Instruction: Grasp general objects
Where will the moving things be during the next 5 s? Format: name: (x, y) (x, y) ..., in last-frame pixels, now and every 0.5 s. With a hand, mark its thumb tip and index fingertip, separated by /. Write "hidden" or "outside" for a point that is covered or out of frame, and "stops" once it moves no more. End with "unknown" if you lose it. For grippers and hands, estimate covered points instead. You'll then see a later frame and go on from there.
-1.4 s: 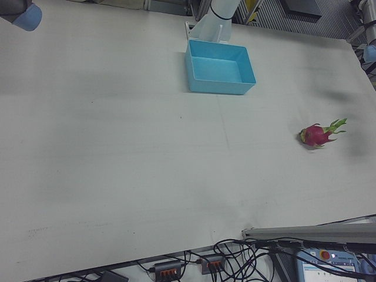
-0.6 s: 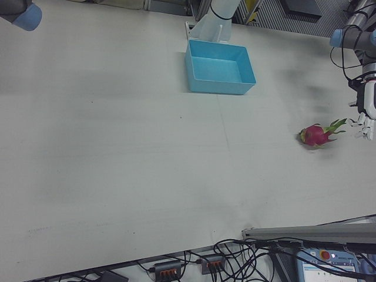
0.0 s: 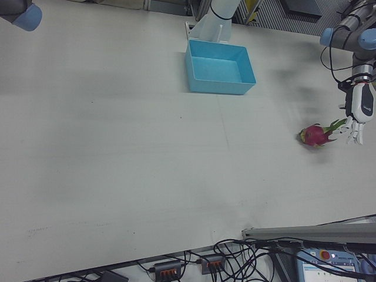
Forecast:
pink dragon fruit: (319, 135) (319, 135) (319, 135) (319, 135) (319, 135) (318, 134) (318, 133) (317, 132) (317, 130) (317, 128) (312, 121)
white five-fingered robot hand: (340, 107)/(334, 133) (331, 113)/(326, 139) (322, 118)/(318, 145) (317, 122)/(312, 149) (315, 124)/(309, 149) (313, 125)/(306, 147) (312, 125)/(306, 144) (310, 124)/(305, 140) (311, 122)/(305, 137) (312, 120)/(305, 133) (307, 113)/(299, 124)

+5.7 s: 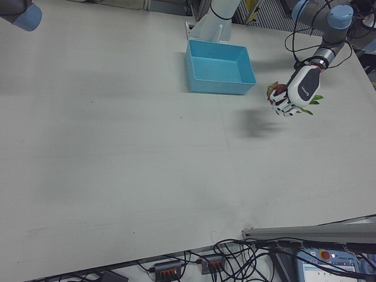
pink dragon fruit: (287, 97) (268, 78) (250, 58) (232, 44) (220, 52) (208, 61) stops
white five-fingered robot hand: (284, 86)/(273, 93) (266, 64)/(253, 71) (247, 42)/(234, 49) (230, 23)/(216, 31) (224, 25)/(210, 32) (218, 27)/(206, 35) (250, 57)/(241, 66) (281, 87)/(276, 96) (313, 116)/(312, 127) (329, 125)/(334, 135) (344, 132)/(355, 143)

